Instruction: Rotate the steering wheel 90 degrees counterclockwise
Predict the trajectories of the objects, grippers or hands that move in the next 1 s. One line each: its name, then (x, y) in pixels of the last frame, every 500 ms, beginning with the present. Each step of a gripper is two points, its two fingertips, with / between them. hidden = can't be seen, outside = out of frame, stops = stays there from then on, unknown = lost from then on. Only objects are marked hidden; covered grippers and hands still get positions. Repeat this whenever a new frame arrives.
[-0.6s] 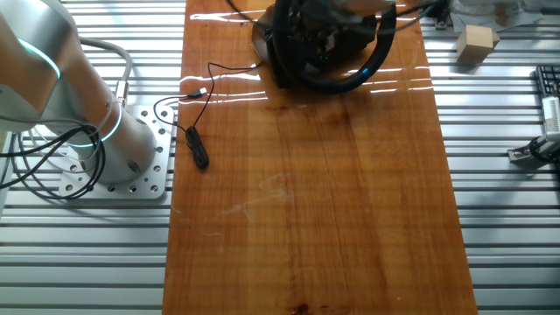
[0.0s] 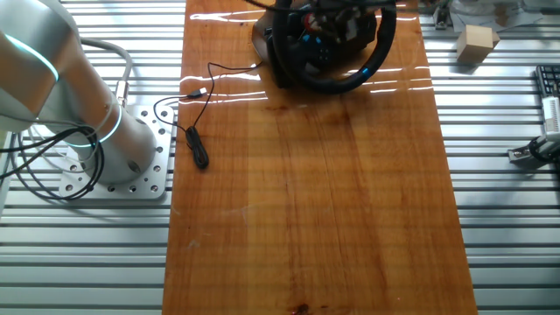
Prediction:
gripper: (317, 19)/(317, 19) (321, 25)/(321, 25) (315, 33)/(315, 33)

